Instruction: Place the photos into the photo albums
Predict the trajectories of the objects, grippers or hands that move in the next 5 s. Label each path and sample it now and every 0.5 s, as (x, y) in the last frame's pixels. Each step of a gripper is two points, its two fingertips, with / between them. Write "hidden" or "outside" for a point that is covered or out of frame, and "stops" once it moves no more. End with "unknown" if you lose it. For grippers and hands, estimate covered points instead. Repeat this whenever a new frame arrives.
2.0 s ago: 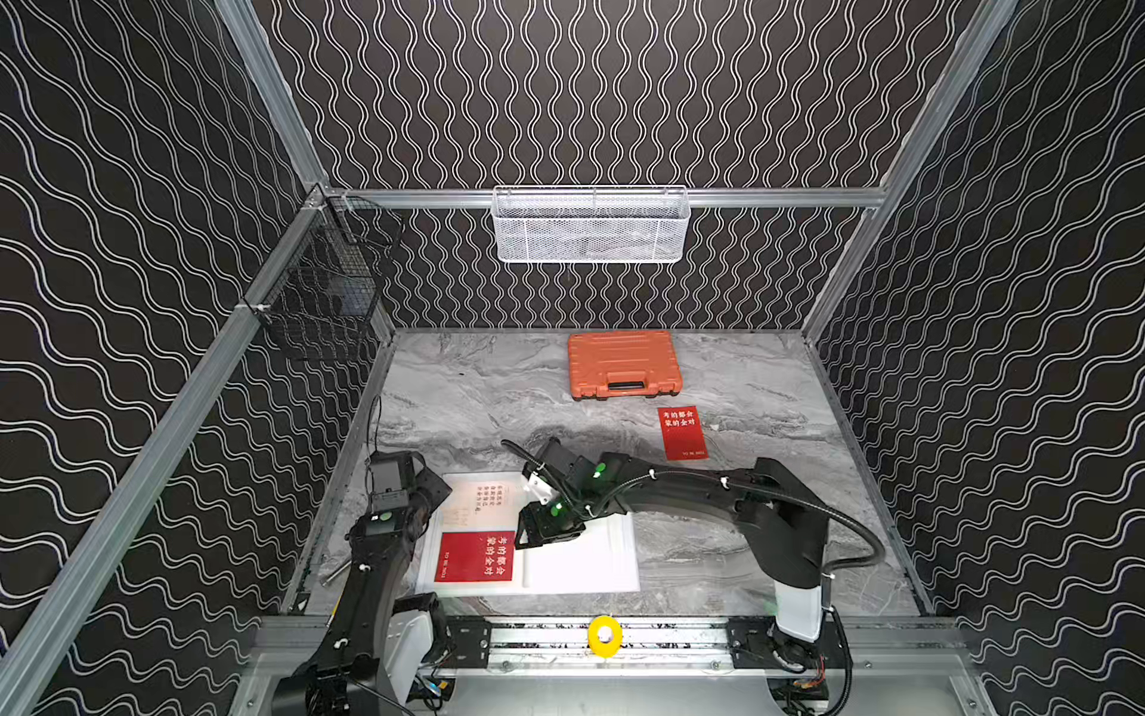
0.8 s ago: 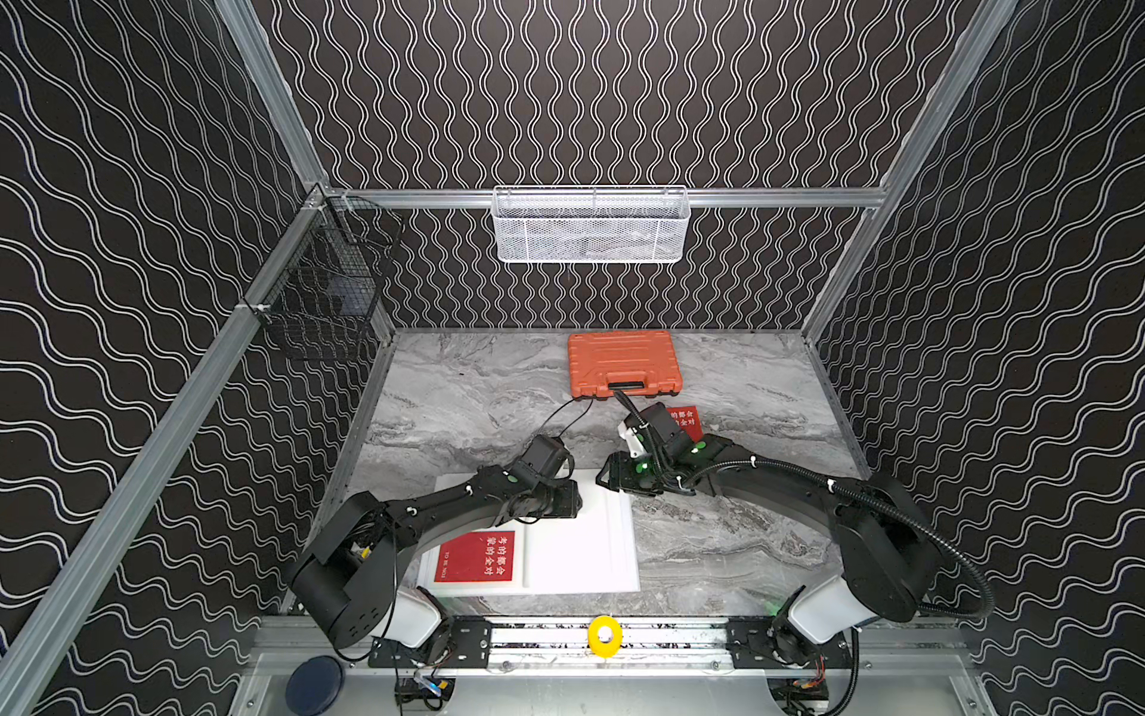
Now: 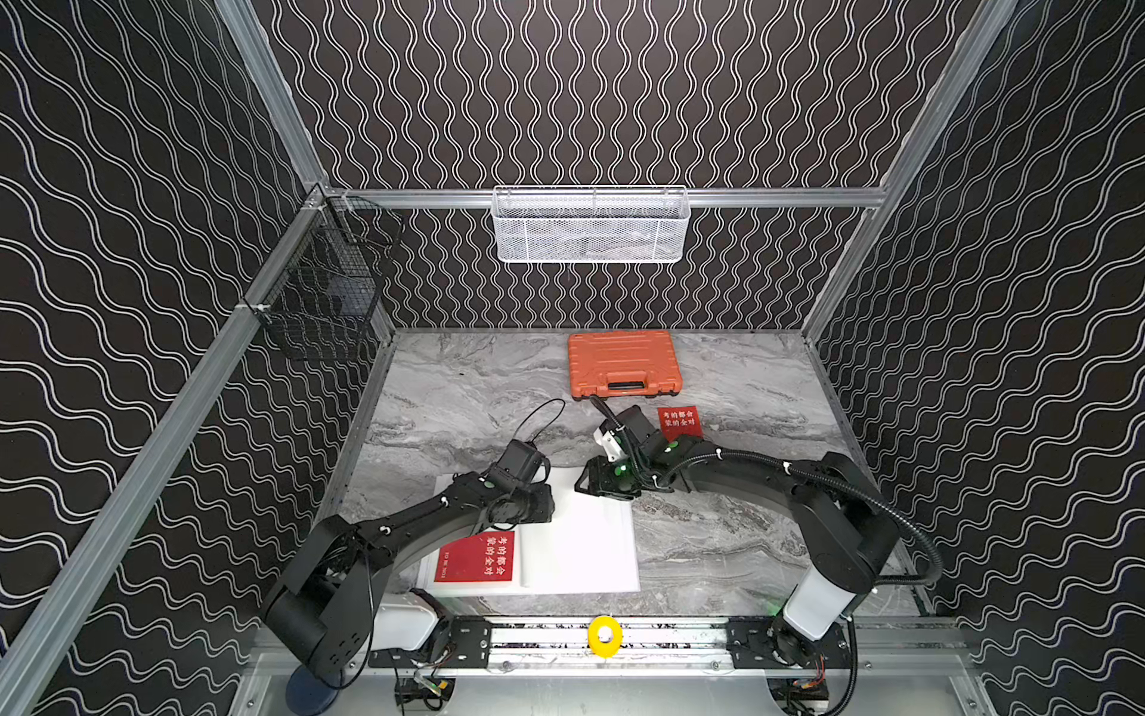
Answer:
robot's left gripper: (537, 508)/(553, 507) (534, 509)/(551, 508) (531, 511)/(547, 509) (526, 512)/(543, 510) (514, 501)/(531, 498) (513, 498)/(529, 495) (553, 511)/(569, 511) (524, 518)/(541, 518) (517, 520)/(535, 520) (510, 520)/(528, 520) (507, 499)/(525, 498)
robot's right gripper: (576, 488)/(595, 491) (575, 494)/(593, 497) (574, 499)/(593, 502) (569, 502)/(582, 504) (567, 504)/(571, 505) (568, 510)/(582, 512) (585, 495)/(601, 497) (586, 502)/(602, 503) (585, 502)/(601, 504) (576, 504)/(592, 506) (571, 507)/(573, 507)

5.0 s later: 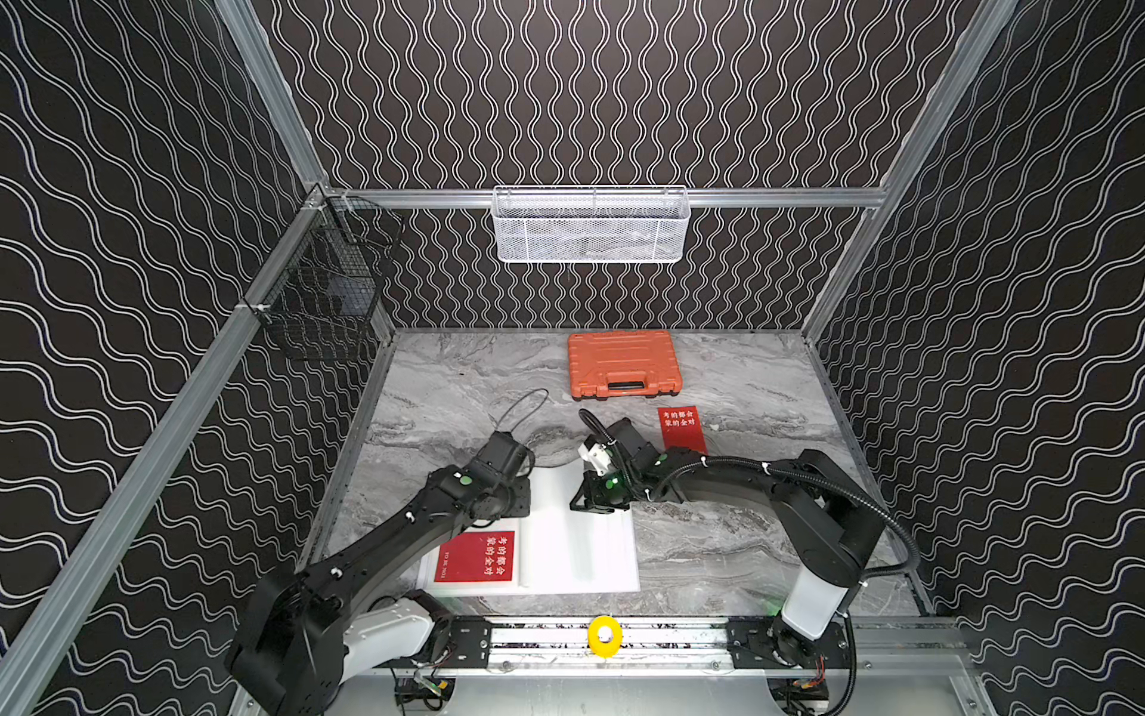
robot's left gripper: (507, 498)/(525, 498) (471, 447)/(489, 443) (454, 430)/(472, 425) (466, 427)/(484, 422) (547, 442)/(564, 442) (623, 439)/(639, 440) (644, 443)/(659, 444) stops
robot's right gripper: (571, 507)/(573, 507) (517, 497)/(519, 497) (464, 489)/(479, 492) (487, 482)/(504, 486) (594, 441)/(615, 446) (668, 418)/(697, 428) (694, 420)/(722, 434) (680, 417)/(704, 430) (672, 423)/(695, 436) stops

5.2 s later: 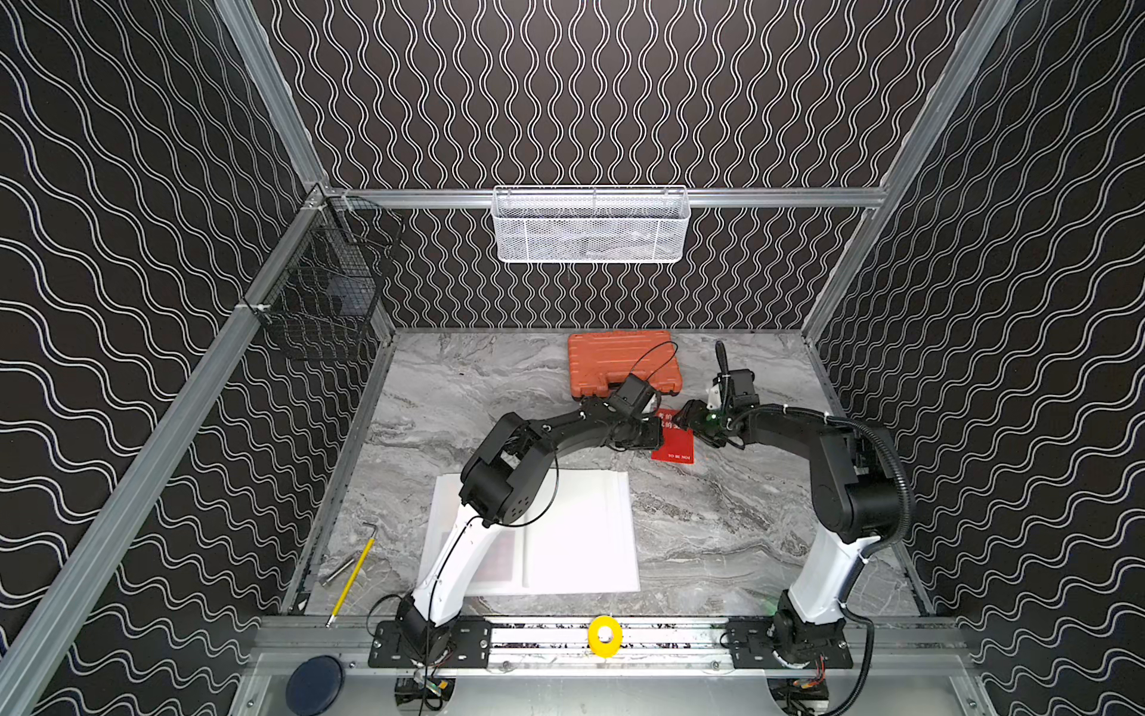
red photo card with white characters: (673, 435) (673, 435) (672, 431) (670, 428) (669, 425) (655, 439) (628, 460) (621, 461) (614, 461) (605, 456) (589, 440)
robot's left gripper: (653, 442)/(663, 442) (654, 443)/(664, 443) (650, 443)/(660, 443) (649, 446)/(659, 445) (627, 428)/(648, 426) (590, 426)/(613, 423) (603, 436)/(619, 431) (608, 441)/(619, 437) (613, 442)/(615, 441) (601, 436)/(601, 436) (566, 422)/(566, 422)
robot's right gripper: (673, 421)/(692, 432) (667, 418)/(683, 429) (669, 432)/(681, 441) (675, 436)/(675, 437) (678, 429)/(678, 429) (666, 444)/(666, 445) (634, 469)/(634, 469) (625, 470)/(625, 470) (621, 468)/(621, 468) (625, 458)/(627, 463) (610, 457)/(616, 465)

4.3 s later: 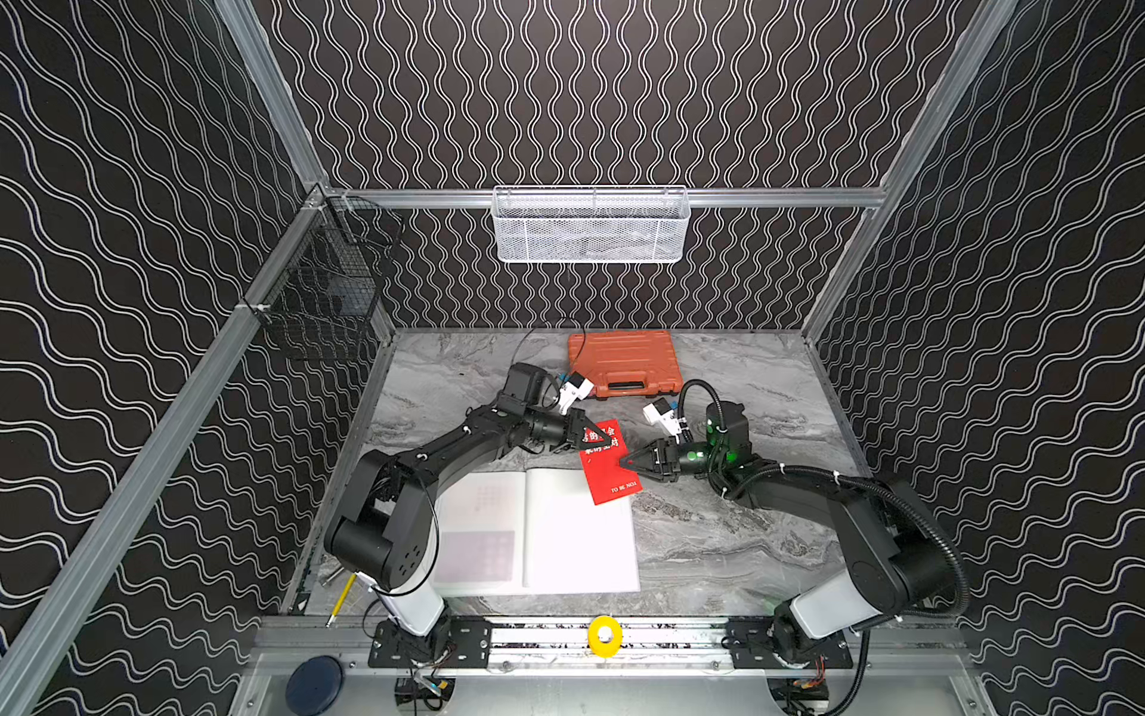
red photo card with white characters: (610, 462) (594, 446) (578, 430) (572, 430) (571, 430) (569, 442) (557, 476) (554, 488) (553, 490) (549, 496) (540, 500)
robot's left gripper: (610, 440)/(610, 440) (571, 423)/(571, 422) (561, 410)/(561, 410) (559, 413)/(559, 413) (551, 420)/(558, 411) (495, 450)/(512, 438) (483, 483)/(501, 473) (477, 500)/(495, 490) (470, 500)/(488, 490) (463, 499)/(481, 488) (448, 500)/(465, 488)
robot's right gripper: (621, 462)/(621, 465) (626, 454)/(631, 461) (587, 456)/(595, 465) (580, 444)/(583, 449) (578, 430)/(579, 430) (581, 444)/(581, 445) (563, 478)/(563, 478) (556, 487)/(557, 487) (556, 489)/(557, 489) (555, 494)/(556, 494) (554, 507)/(555, 507)

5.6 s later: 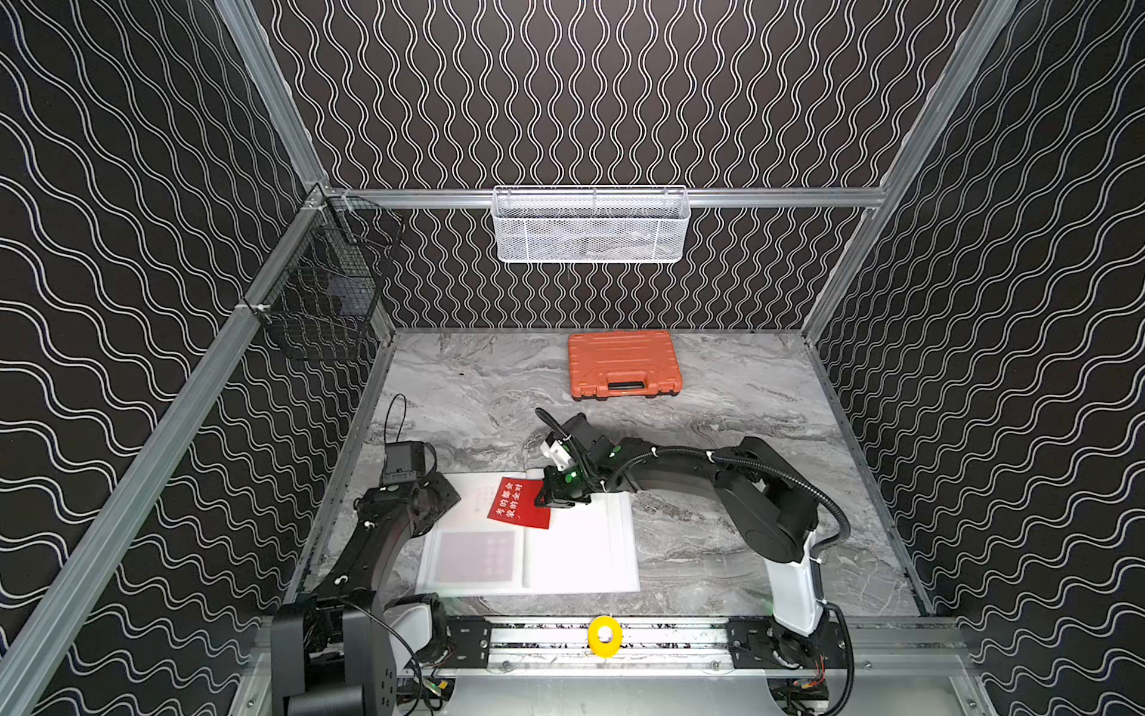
red photo card with white characters: (522, 501) (524, 501) (519, 501) (504, 501) (494, 502) (486, 503) (482, 503) (481, 503) (490, 505) (504, 498) (529, 488)
white photo album: (530, 532) (530, 532) (530, 532) (530, 532) (530, 532) (530, 532) (530, 532) (530, 532) (538, 535) (548, 531) (572, 521)
robot's left gripper: (434, 509)/(451, 494) (428, 509)/(445, 493) (423, 510)/(440, 494) (426, 520)/(442, 503) (431, 518)/(447, 500) (433, 515)/(452, 495) (434, 513)/(452, 493) (436, 512)/(455, 492) (445, 514)/(464, 495) (458, 510)/(479, 494) (496, 492)/(517, 480)
robot's right gripper: (536, 504)/(536, 504) (542, 495)/(554, 496) (536, 495)/(548, 496) (515, 491)/(526, 493) (503, 493)/(515, 495) (494, 495)/(506, 498) (503, 488)/(524, 490) (557, 504)/(580, 504) (617, 500)/(645, 505) (618, 494)/(644, 500) (642, 471)/(667, 480)

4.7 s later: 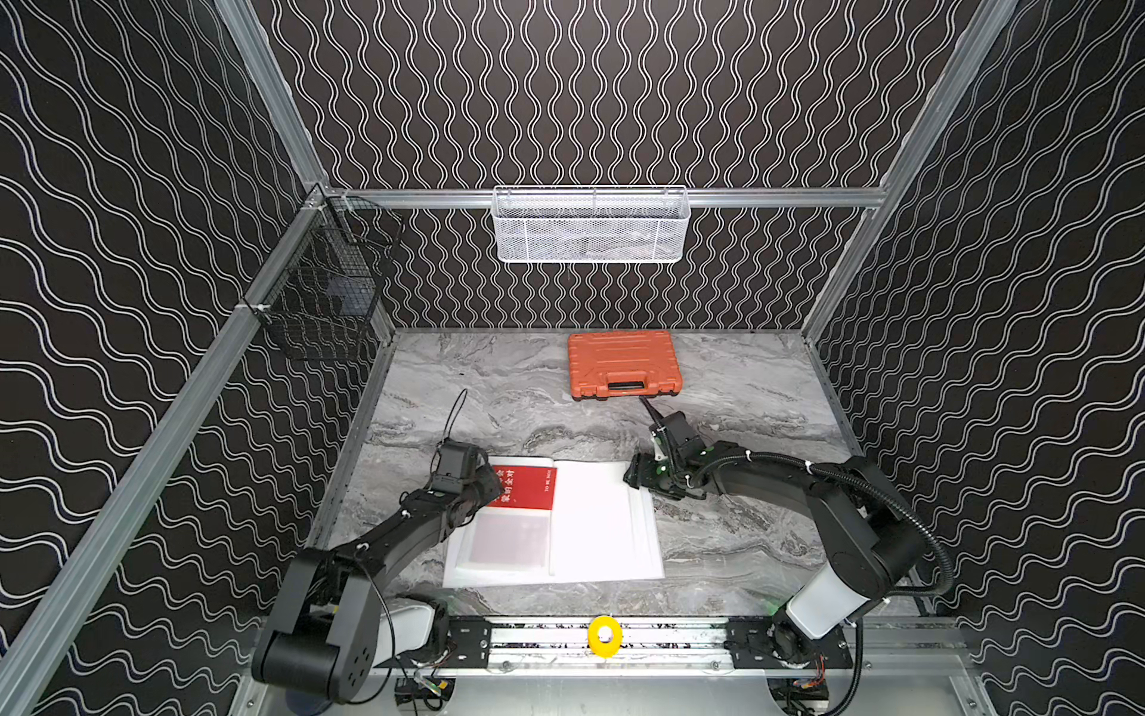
red photo card with white characters: (521, 487) (537, 489) (537, 490) (538, 490) (543, 489) (548, 487) (562, 489) (578, 493) (589, 496) hidden hidden
white photo album: (556, 521) (585, 521) (585, 521) (586, 520) (591, 517) (596, 513) (596, 513) (593, 518) stops
robot's left gripper: (479, 496)/(500, 483) (495, 497)/(517, 484) (472, 497)/(495, 483) (488, 503)/(509, 490) (491, 504)/(512, 493) (498, 500)/(519, 489) (515, 497)/(536, 487) (529, 501)/(550, 492) (543, 501)/(564, 493) (535, 491)/(557, 482) (490, 461)/(521, 448)
robot's right gripper: (626, 480)/(651, 487) (651, 470)/(676, 479) (660, 455)/(686, 463) (654, 456)/(679, 463) (656, 459)/(681, 466) (657, 432)/(682, 440) (638, 428)/(662, 434) (614, 428)/(638, 433) (597, 440)/(621, 444) (588, 447)/(612, 451) (644, 414)/(678, 424)

